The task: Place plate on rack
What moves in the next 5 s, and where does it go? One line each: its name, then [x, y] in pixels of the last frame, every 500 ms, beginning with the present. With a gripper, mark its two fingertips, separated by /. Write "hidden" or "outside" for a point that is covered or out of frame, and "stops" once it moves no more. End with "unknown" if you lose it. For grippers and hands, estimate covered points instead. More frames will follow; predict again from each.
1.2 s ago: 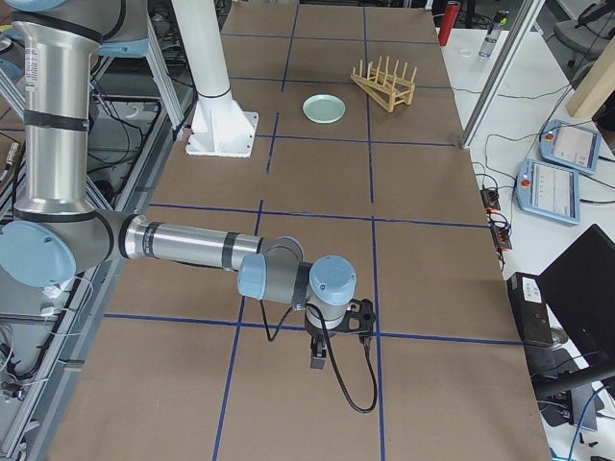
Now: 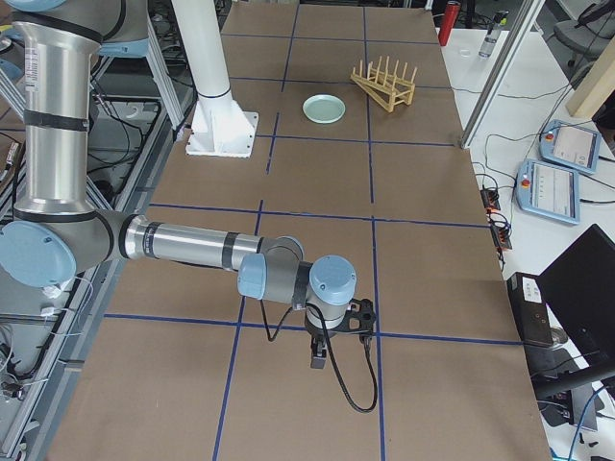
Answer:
pale green plate: [324, 109] [324, 109] [324, 109] [324, 109] [324, 109] [323, 109] [332, 101] [347, 90] [362, 78] [392, 39] [402, 35]
right gripper: outside [370, 30]/[370, 27] [359, 60]/[358, 56] [348, 93]/[345, 88] [338, 119]/[335, 114] [334, 121]/[332, 117] [341, 111]/[339, 108] [354, 93]/[353, 90] [368, 76]/[367, 73] [397, 27]/[395, 25] [405, 21]/[403, 18]

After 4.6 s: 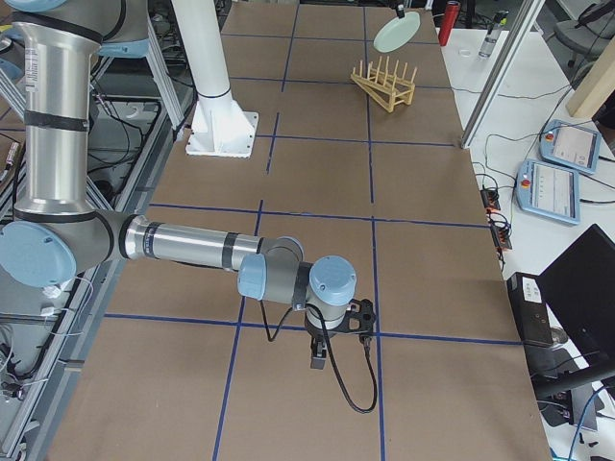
pale green plate: [397, 32] [403, 36] [409, 40] [409, 47] [406, 57] [402, 64] [400, 69] stops
right gripper: [402, 18]/[400, 16] [406, 21]/[404, 19] [410, 24]/[408, 21] [409, 31]/[408, 29] [406, 43]/[405, 40] [401, 50]/[401, 48] [396, 55]/[398, 50] [391, 56]/[395, 46] [376, 48]/[380, 42] outside outside

